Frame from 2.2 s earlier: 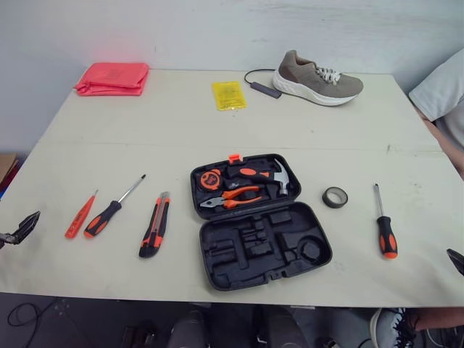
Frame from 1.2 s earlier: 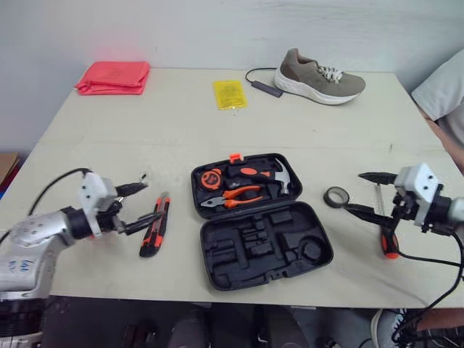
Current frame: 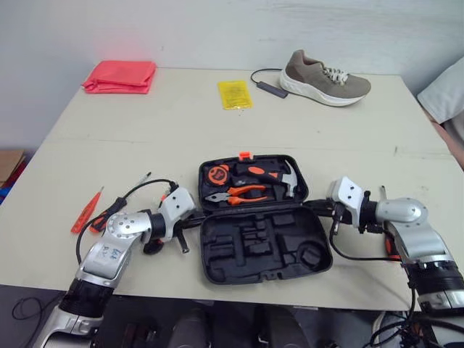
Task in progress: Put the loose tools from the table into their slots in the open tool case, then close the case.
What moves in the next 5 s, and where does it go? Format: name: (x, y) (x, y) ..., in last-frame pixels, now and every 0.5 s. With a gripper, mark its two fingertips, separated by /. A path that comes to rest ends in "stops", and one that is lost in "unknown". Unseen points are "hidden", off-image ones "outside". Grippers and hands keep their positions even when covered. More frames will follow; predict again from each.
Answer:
black tool case: (262, 220) (260, 221) (257, 222) (253, 223) (251, 223) (253, 223) (254, 223) (254, 223) (257, 223) (261, 223) (262, 222)
black and orange Phillips screwdriver: (117, 205) (117, 206) (116, 206) (113, 208) (110, 210) (112, 208) (114, 206) (183, 195) (239, 214) (246, 219) (249, 219)
orange voltage tester pen: (86, 212) (85, 212) (85, 213) (81, 215) (78, 217) (81, 215) (83, 214) (84, 212) (88, 210) (92, 207) (95, 206)
left gripper: (210, 216)/(210, 219) (130, 217)/(130, 220) (49, 218)/(50, 220) (11, 216)/(12, 218) (49, 209)/(60, 216) (88, 206)/(112, 219) (106, 210)/(119, 217) (171, 194)/(176, 207) (220, 211)/(220, 223) (231, 216)/(229, 226) (235, 216)/(233, 225)
right gripper: (302, 203)/(302, 206) (359, 225)/(358, 227) (415, 246)/(414, 249) (441, 247)/(440, 250) (394, 208)/(385, 225) (336, 180)/(314, 221) (324, 189)/(303, 231) (344, 192)/(322, 231) (346, 191)/(323, 231) (343, 194)/(320, 233) (343, 196)/(321, 236)

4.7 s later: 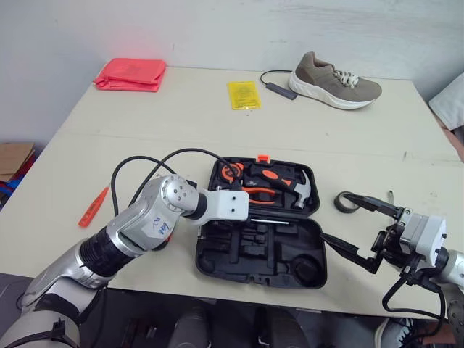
black and orange Phillips screwdriver: (244, 219) (252, 219) (254, 219) (253, 220) (252, 220) (252, 221) (252, 221) (251, 221) (249, 222) stops
black and orange flathead screwdriver: (397, 232) (397, 232) (397, 232) (397, 232) (396, 232) (396, 232) (395, 231) (393, 231) (391, 230) stops
orange voltage tester pen: (94, 206) (95, 205) (95, 205) (95, 205) (95, 206) (94, 207) (94, 208) (92, 210) (90, 212) (84, 215) (86, 213)
black and orange utility knife: (167, 220) (167, 220) (167, 220) (167, 220) (167, 220) (166, 220) (166, 221) (164, 222) (163, 224) stops
left gripper: (232, 216)/(230, 226) (237, 216)/(236, 225) (243, 215)/(242, 222) (249, 215)/(248, 220) (243, 210)/(245, 216) (221, 195)/(227, 211) (199, 181)/(208, 206) (63, 187)/(84, 206) (49, 218)/(53, 226) (152, 173)/(165, 207) (194, 190)/(198, 231)
right gripper: (342, 195)/(320, 235) (344, 197)/(321, 236) (346, 198)/(323, 237) (349, 200)/(326, 238) (365, 205)/(338, 241) (399, 212)/(367, 246) (433, 220)/(395, 251) outside outside (441, 259)/(436, 262) (418, 250)/(404, 253)

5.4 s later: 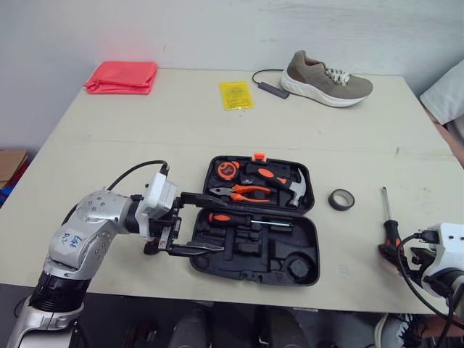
black and orange flathead screwdriver: (392, 228) (410, 184) (326, 211) (269, 230) stops
left gripper: (227, 204)/(224, 249) (228, 206)/(224, 252) (209, 204)/(207, 246) (196, 203)/(196, 242) (198, 204)/(198, 243) (197, 203)/(198, 241) (197, 202)/(198, 241) (195, 202)/(196, 240) (195, 201)/(196, 239) (194, 199)/(196, 237) (198, 202)/(199, 239)
right gripper: (399, 243)/(378, 246) (423, 205)/(404, 208) (344, 217)/(335, 227) (291, 225)/(290, 241) (291, 226)/(289, 243) (292, 227)/(289, 244) (295, 228)/(291, 245) (294, 228)/(291, 247) (296, 223)/(290, 257) (297, 210)/(294, 239) (280, 220)/(279, 236)

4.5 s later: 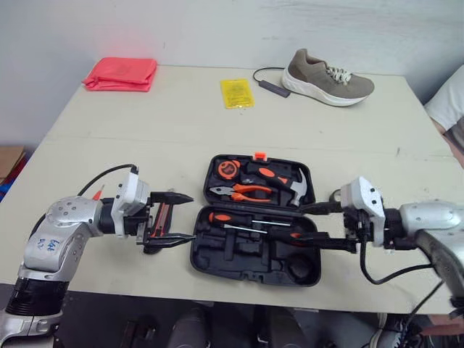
orange voltage tester pen: (88, 207) (87, 210) (86, 212) (86, 210) (85, 211) (83, 213) (81, 214) (84, 216) (136, 202) (206, 219) (232, 237)
left gripper: (194, 199)/(196, 237) (198, 202)/(199, 239) (202, 204)/(203, 241) (119, 187)/(134, 217) (42, 219)/(48, 230) (31, 225)/(46, 230) (60, 214)/(90, 220) (81, 216)/(100, 219) (138, 198)/(144, 204) (204, 213)/(205, 223) (228, 232)/(226, 241)
right gripper: (297, 210)/(294, 239) (280, 220)/(279, 236) (263, 231)/(263, 234) (323, 220)/(315, 246) (402, 251)/(398, 263) (386, 223)/(375, 246) (328, 180)/(310, 224) (318, 185)/(301, 229) (326, 189)/(309, 232) (338, 200)/(321, 241) (341, 207)/(323, 249)

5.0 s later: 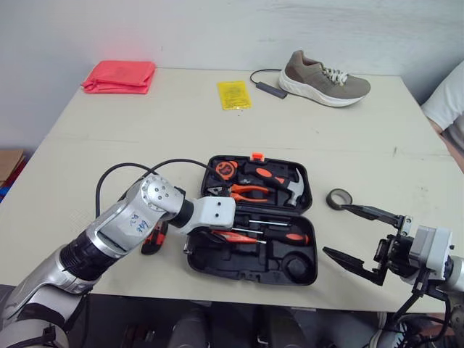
left gripper: (228, 232)/(226, 241) (223, 230)/(220, 239) (221, 229)/(218, 238) (223, 229)/(220, 238) (225, 230)/(222, 239) (225, 230)/(223, 239) (226, 228)/(222, 241) (227, 224)/(224, 234) (228, 221)/(226, 228) (230, 223)/(229, 228) (232, 226)/(231, 231)
right gripper: (341, 207)/(323, 249) (341, 210)/(323, 252) (342, 216)/(325, 258) (343, 215)/(324, 256) (343, 213)/(323, 254) (339, 210)/(320, 251) (338, 210)/(320, 250) (337, 208)/(319, 248) (337, 206)/(319, 247) (338, 207)/(320, 248) (341, 209)/(322, 249)

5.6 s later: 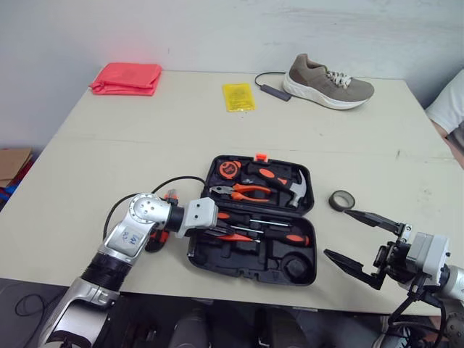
black and orange utility knife: (163, 221) (163, 221) (162, 221) (162, 222) (161, 222) (177, 229) (204, 242) (230, 255) (236, 258) stops
left gripper: (235, 231)/(233, 233) (216, 230)/(221, 233) (197, 230)/(208, 233) (178, 230)/(195, 232) (158, 229)/(182, 232) (166, 234)/(186, 240) (193, 242)/(202, 252) (219, 250)/(218, 265) (232, 246)/(227, 264) (241, 239)/(235, 260) (246, 235)/(240, 257)
right gripper: (344, 211)/(324, 251) (339, 209)/(321, 250) (334, 208)/(317, 249) (330, 206)/(314, 248) (325, 204)/(311, 247) (327, 213)/(314, 256) (332, 228)/(320, 273) (338, 243)/(327, 289) (336, 237)/(324, 283) (332, 225)/(319, 270) (330, 218)/(316, 263)

